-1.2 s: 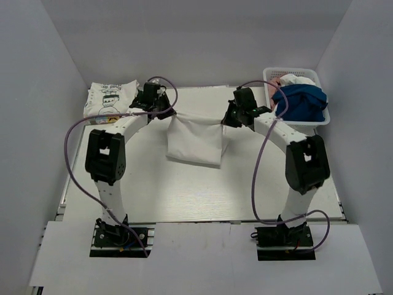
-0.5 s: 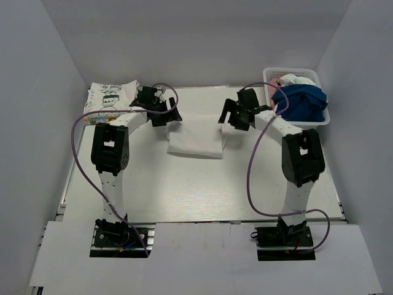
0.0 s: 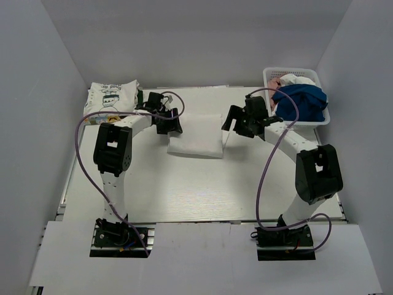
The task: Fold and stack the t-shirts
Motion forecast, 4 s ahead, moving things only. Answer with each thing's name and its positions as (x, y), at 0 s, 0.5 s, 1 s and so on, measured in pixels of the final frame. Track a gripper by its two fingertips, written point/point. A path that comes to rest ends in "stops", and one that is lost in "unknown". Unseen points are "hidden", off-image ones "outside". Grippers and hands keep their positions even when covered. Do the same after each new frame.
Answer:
plain white t-shirt: (196, 136) (198, 136) (165, 120) (139, 103) (127, 94) (122, 97) (118, 98) stops
robot's left gripper: (171, 134)/(182, 132) (179, 132)/(180, 132) (149, 107)/(150, 107) (121, 77)/(122, 78) (108, 73)/(110, 73) (98, 92)/(99, 92) (78, 90)/(96, 88) (112, 95)/(131, 89) (138, 144)/(154, 138)
robot's right gripper: (223, 128)/(239, 133) (229, 129)/(245, 133) (235, 129)/(252, 133) (236, 132)/(253, 135) (232, 129)/(249, 133) (230, 128)/(247, 131) (230, 129)/(246, 132) (237, 136)/(254, 141) (245, 154)/(262, 159)

